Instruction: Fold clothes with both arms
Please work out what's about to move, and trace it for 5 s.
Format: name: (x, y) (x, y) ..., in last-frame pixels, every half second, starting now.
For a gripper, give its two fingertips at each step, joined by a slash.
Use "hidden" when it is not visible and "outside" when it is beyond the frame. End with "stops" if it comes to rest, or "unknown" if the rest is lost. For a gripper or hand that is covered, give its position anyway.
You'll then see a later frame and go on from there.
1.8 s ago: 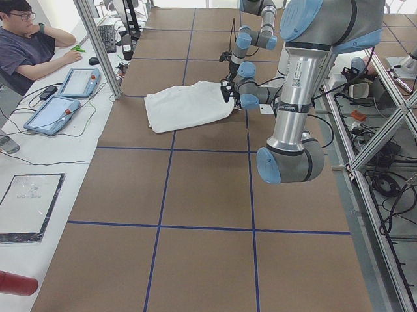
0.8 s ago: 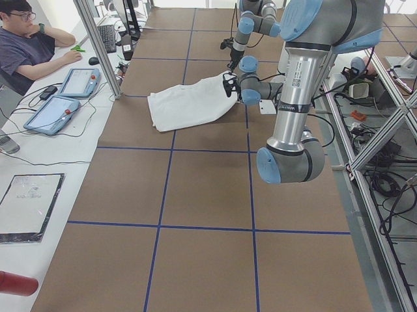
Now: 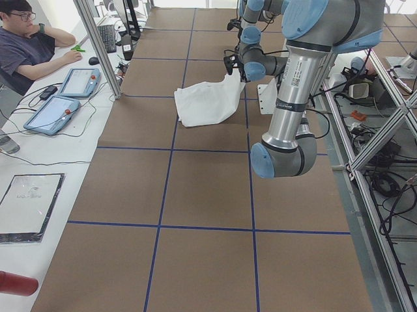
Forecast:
white cloth: (209, 101) (204, 104) (199, 106) (196, 106) (194, 106) stops
robot's left gripper: (237, 83)/(237, 82) (209, 91)/(209, 91) (190, 105)/(190, 105) (178, 119)/(178, 118) (175, 119)/(174, 115) (173, 123)/(175, 110) (171, 125)/(175, 111) (171, 123)/(175, 109) (172, 122)/(176, 108) stops
robot's right gripper: (234, 59)/(234, 59) (211, 67)/(211, 67) (192, 79)/(193, 78) (186, 82)/(186, 81) (183, 87)/(184, 85) (184, 91)/(190, 83) (194, 101)/(198, 91) (189, 103)/(192, 92) (171, 97)/(175, 86) (160, 90)/(164, 79) (168, 90)/(172, 80)

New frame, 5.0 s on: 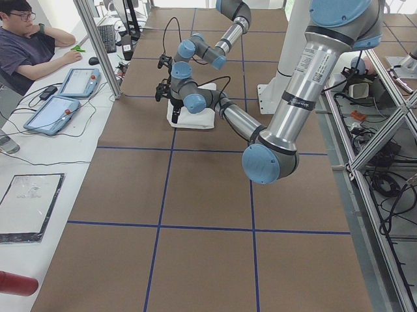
robot's left gripper: (175, 123)/(179, 109) (175, 122)/(179, 108) (175, 120)/(179, 106) (176, 119)/(179, 105) (176, 119)/(179, 105) (176, 120)/(179, 105) (176, 119)/(179, 105) (176, 119)/(180, 105) (176, 119)/(179, 105) (179, 123)/(182, 109) (185, 141)/(191, 126)
robot's right gripper: (169, 90)/(172, 79) (175, 92)/(178, 81) (171, 88)/(173, 76) (169, 85)/(170, 73) (183, 87)/(184, 76) (200, 92)/(202, 82) (207, 95)/(208, 85) (211, 97)/(212, 87) (211, 95)/(212, 86) (199, 74)/(200, 65) (192, 44)/(190, 36)

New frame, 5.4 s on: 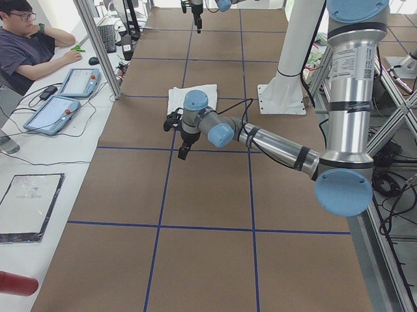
robot's left gripper: (181, 174)/(192, 159) (184, 236)/(194, 215) (181, 249)/(190, 224) (183, 245)/(192, 221) (184, 226)/(191, 202) (184, 228)/(191, 204) (183, 231)/(190, 207) (187, 235)/(193, 211) stops
robot's right gripper: (203, 28)/(200, 21) (215, 12)/(212, 6) (223, 5)/outside stops

